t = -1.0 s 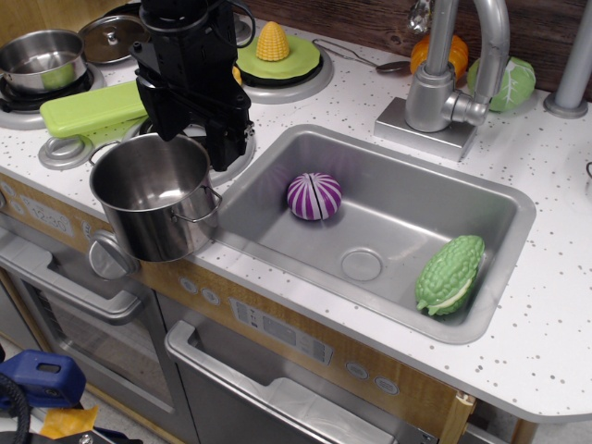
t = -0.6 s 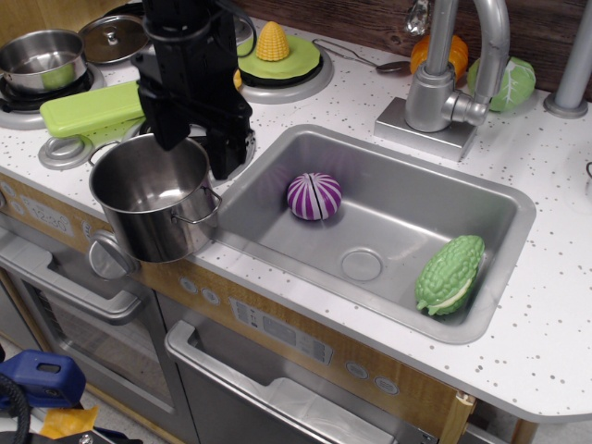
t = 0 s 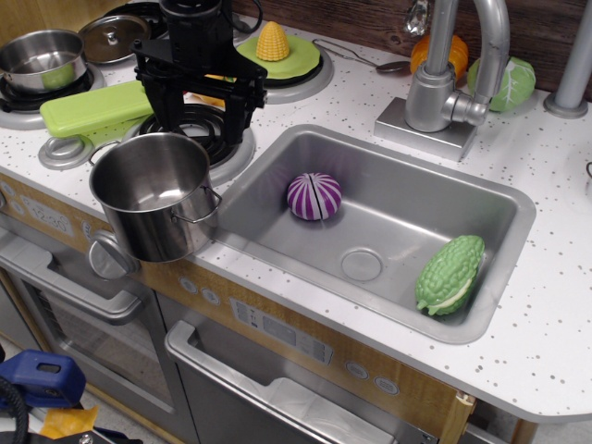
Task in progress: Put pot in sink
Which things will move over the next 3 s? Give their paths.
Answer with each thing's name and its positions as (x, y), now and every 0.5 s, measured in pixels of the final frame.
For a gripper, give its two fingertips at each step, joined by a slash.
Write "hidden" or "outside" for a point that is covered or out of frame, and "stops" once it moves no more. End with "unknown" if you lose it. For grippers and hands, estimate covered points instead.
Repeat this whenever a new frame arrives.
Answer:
tall steel pot: (155, 197) (155, 197) (155, 197) (155, 197) (152, 199) (194, 192) (265, 177)
black gripper: (170, 130)/(231, 143) (157, 151)/(221, 160) (161, 171)/(226, 175) (170, 202)/(229, 207) (181, 208)/(214, 217) (233, 202)/(252, 212) (308, 192)/(323, 203)

